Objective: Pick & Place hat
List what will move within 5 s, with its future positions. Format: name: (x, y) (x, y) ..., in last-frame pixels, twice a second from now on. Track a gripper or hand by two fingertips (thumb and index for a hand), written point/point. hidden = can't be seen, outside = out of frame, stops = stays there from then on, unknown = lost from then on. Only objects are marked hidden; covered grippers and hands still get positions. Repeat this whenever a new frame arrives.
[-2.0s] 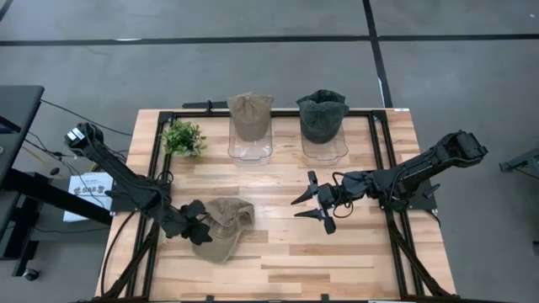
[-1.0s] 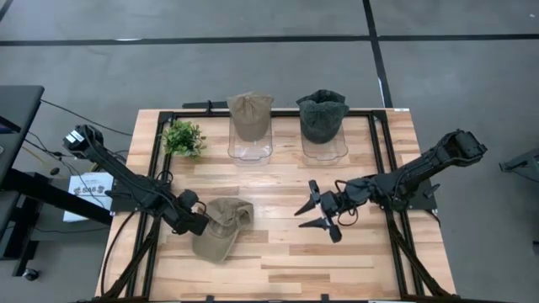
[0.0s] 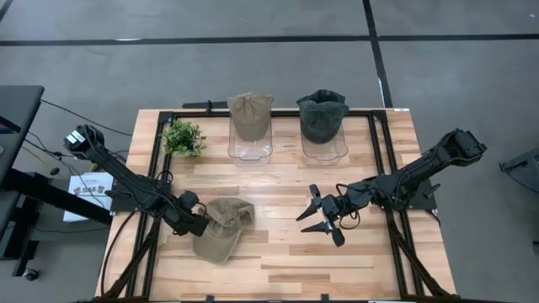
tan baseball cap: (222, 229) (223, 230) (227, 233) (239, 232) (254, 214) (265, 194) (276, 215) (275, 226) stops
robot's left gripper: (195, 222)/(199, 225) (197, 224)/(201, 226) (201, 228)/(205, 231) (217, 228)/(217, 228) (232, 207)/(232, 208) (241, 194)/(241, 194) (253, 211)/(253, 211) (255, 219)/(255, 220) stops
robot's right gripper: (301, 231)/(296, 221) (301, 232)/(297, 222) (301, 232)/(297, 222) (301, 232)/(297, 222) (293, 208)/(292, 198) (297, 172)/(302, 163) (281, 178)/(285, 169) (263, 184)/(267, 177) (275, 163)/(280, 158) (274, 170)/(280, 164) (270, 178)/(276, 171)

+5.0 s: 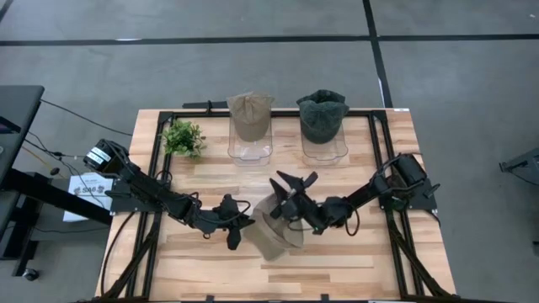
tan baseball cap: (273, 226) (273, 227) (274, 228) (274, 227) (273, 227) (272, 225) (273, 228) (273, 229) (274, 229) (275, 230) (270, 244)
robot's left gripper: (254, 220)/(255, 221) (254, 220)/(255, 221) (255, 220)/(255, 221) (255, 220)/(255, 221) (256, 222)/(256, 223) (256, 222)/(256, 223) (256, 222)/(256, 223) (256, 222)/(256, 223) (256, 222)/(256, 223) (256, 222)/(256, 223) (254, 234)/(254, 235)
robot's right gripper: (270, 178)/(276, 171) (274, 204)/(277, 199) (274, 195)/(275, 191) (272, 185)/(276, 179) (270, 173)/(274, 168) (267, 167)/(272, 162) (267, 189)/(271, 184) (279, 204)/(282, 201) (278, 199)/(282, 195) (268, 189)/(273, 184) (263, 234)/(266, 228)

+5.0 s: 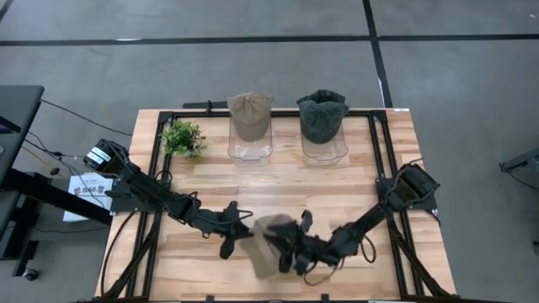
tan baseball cap: (270, 244) (255, 282) (253, 288) (250, 293) (249, 295) (251, 293) (253, 292) (257, 288) (259, 283) stops
robot's left gripper: (254, 234)/(254, 235) (240, 262)/(240, 263) (238, 266)/(237, 267) (234, 276)/(233, 277) (235, 276)/(234, 277) (237, 274)/(236, 275) (237, 273)/(236, 274) (240, 270)/(239, 271) (244, 265)/(243, 266) stops
robot's right gripper: (263, 234)/(266, 228) (269, 263)/(270, 257) (271, 233)/(272, 227) (307, 234)/(302, 226) (309, 247)/(305, 240) (295, 267)/(289, 262) (287, 284)/(279, 279) (288, 290)/(278, 285) (288, 286)/(279, 282) (286, 282)/(279, 278) (285, 280)/(285, 280)

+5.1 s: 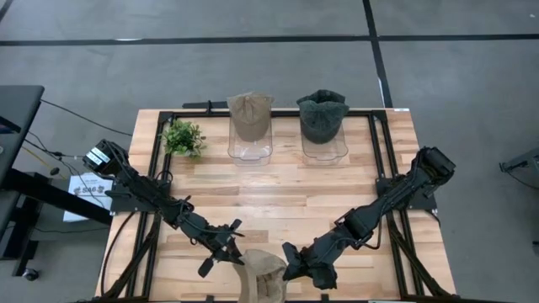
tan baseball cap: (261, 279) (268, 276) (267, 271) (264, 261) (261, 236) (263, 202) (259, 173) (254, 144) (251, 126) stops
human hand: outside outside outside outside outside outside outside outside outside (285, 301)/(299, 292) (276, 295)/(296, 284)
robot's left gripper: (245, 263)/(245, 264) (252, 249)/(250, 255) (254, 243)/(251, 253) (250, 244)/(247, 255) (231, 244)/(230, 256) (232, 241)/(231, 253) (234, 237)/(233, 249) (234, 237)/(233, 249) (236, 233)/(236, 245) (238, 230)/(238, 242) (241, 222)/(242, 233)
robot's right gripper: (285, 280)/(285, 280) (285, 280)/(285, 280) (283, 273)/(283, 273) (277, 256)/(277, 256) (268, 232)/(268, 232) (260, 194)/(260, 194) (252, 151)/(252, 151) (252, 119)/(252, 119) (250, 107)/(250, 107) (248, 109)/(248, 109) (248, 111)/(248, 111)

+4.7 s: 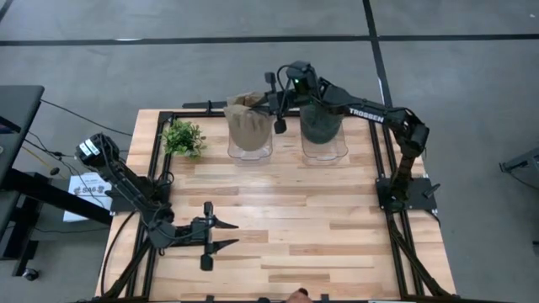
human hand: (285, 301)/(299, 292) (269, 290)/(294, 279) (272, 288)/(295, 276) (271, 288)/(286, 277) (270, 287)/(277, 277) (276, 292)/(280, 283) (288, 301)/(298, 295) outside outside outside outside
robot's left gripper: (239, 228)/(239, 240) (242, 219)/(243, 230) (244, 216)/(245, 226) (245, 216)/(246, 227) (245, 216)/(246, 227) (245, 216)/(246, 227) (245, 217)/(246, 228) (245, 218)/(245, 229) (246, 218)/(245, 228) (239, 179)/(238, 188) (225, 181)/(224, 189)
robot's right gripper: (249, 109)/(249, 109) (248, 110)/(248, 110) (251, 109)/(251, 109) (250, 112)/(250, 111) (248, 110)/(248, 109) (248, 117)/(246, 107) (258, 105)/(259, 91) (297, 131)/(296, 117) (331, 174)/(328, 159) (338, 190)/(335, 175) (338, 188)/(338, 174)

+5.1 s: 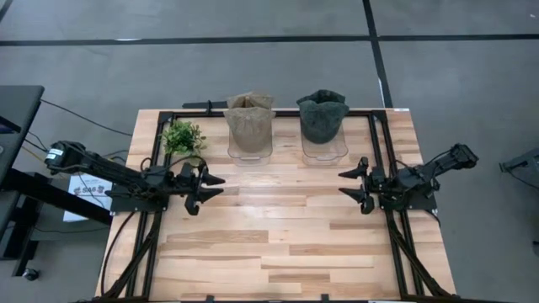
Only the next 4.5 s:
robot's left gripper: (225, 182)/(224, 190) (226, 184)/(224, 192) (223, 182)/(221, 190) (196, 166)/(191, 174) (171, 155)/(166, 165) (209, 186)/(207, 195) (209, 191)/(206, 200) (212, 193)/(209, 202) stops

